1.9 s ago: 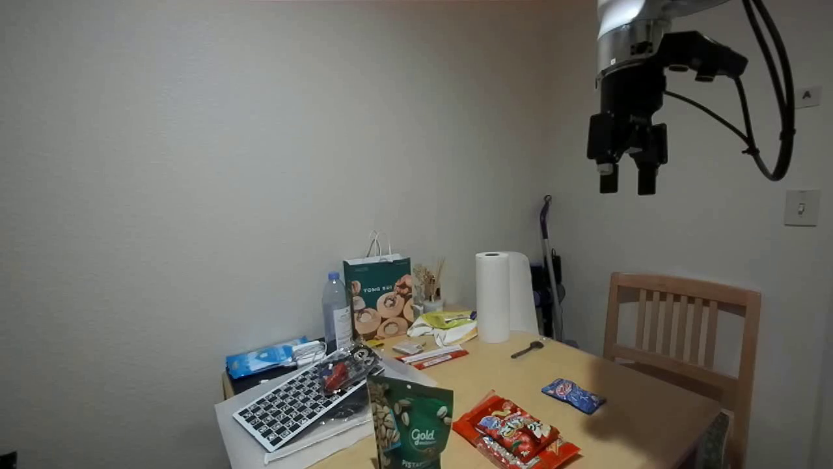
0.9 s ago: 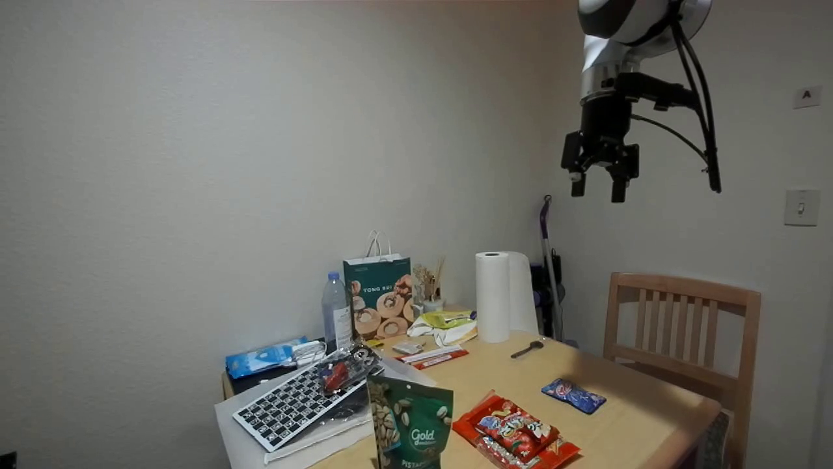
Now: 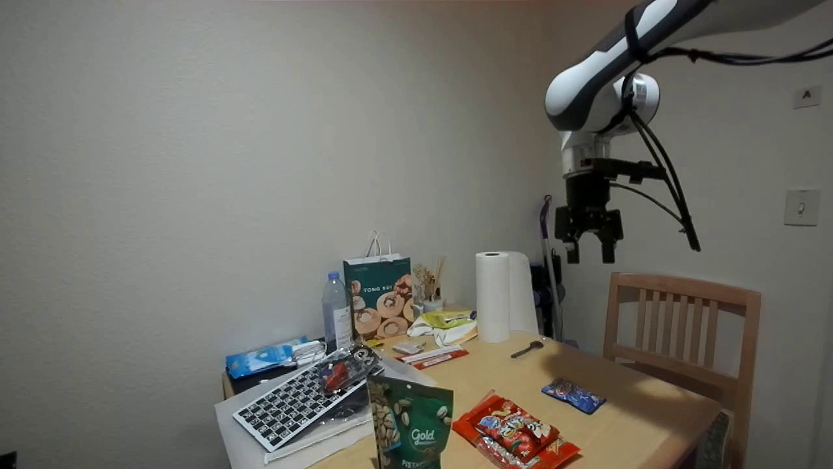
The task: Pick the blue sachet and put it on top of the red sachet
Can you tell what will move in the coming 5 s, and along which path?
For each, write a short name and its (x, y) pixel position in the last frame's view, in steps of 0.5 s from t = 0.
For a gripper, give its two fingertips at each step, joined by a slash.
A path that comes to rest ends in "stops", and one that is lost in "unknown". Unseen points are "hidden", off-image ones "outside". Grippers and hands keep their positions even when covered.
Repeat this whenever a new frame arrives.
gripper: (608, 262)/(575, 262) (612, 272)/(579, 274) (611, 303)/(578, 308) (625, 342)/(593, 351) (615, 349)/(583, 359) (612, 386)/(579, 398) (605, 381)/(574, 394) (597, 381)/(568, 396) (599, 386)/(572, 401) (598, 392)/(582, 401) (590, 392)/(587, 393)

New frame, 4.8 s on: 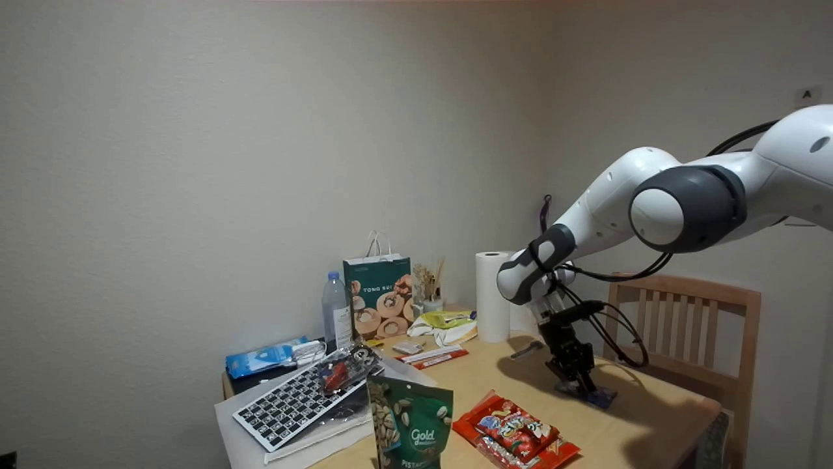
blue sachet: (586, 391) (587, 391) (587, 391) (587, 391) (587, 391) (588, 391) (591, 393) (586, 392) (568, 382) (535, 362) (530, 369)
gripper: (594, 392)/(586, 396) (591, 390)/(586, 393) (592, 379)/(574, 389) (592, 366)/(566, 380) (591, 377)/(568, 392) (591, 383)/(573, 396) (593, 386)/(584, 393) (592, 387)/(591, 388) (570, 371)/(569, 372) (538, 353)/(537, 354) (534, 357)/(533, 358)

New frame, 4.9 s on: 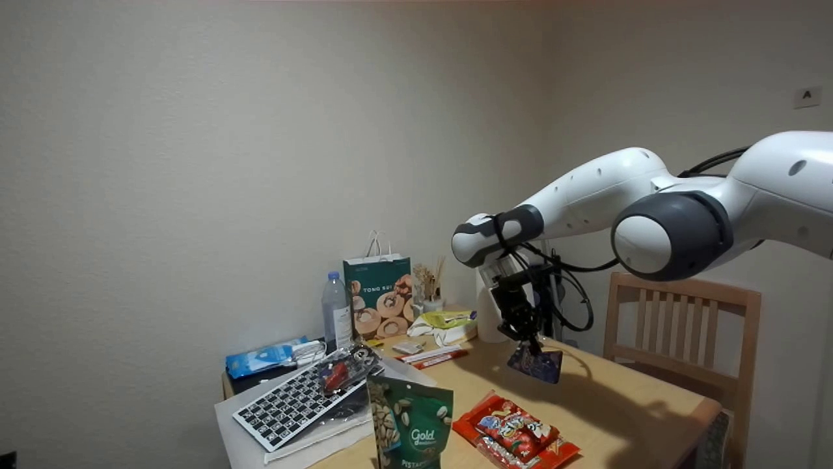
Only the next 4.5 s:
blue sachet: (535, 362) (517, 389) (518, 389) (521, 386) (518, 391) (505, 406) (505, 422) (511, 421) stops
gripper: (539, 354)/(537, 354) (519, 378)/(518, 379) (520, 389)/(519, 390) (522, 372)/(520, 373) (527, 374)/(525, 375) (507, 389)/(505, 390) (508, 405)/(506, 406) (523, 402)/(509, 407) (518, 388)/(487, 399) (501, 371)/(463, 382)

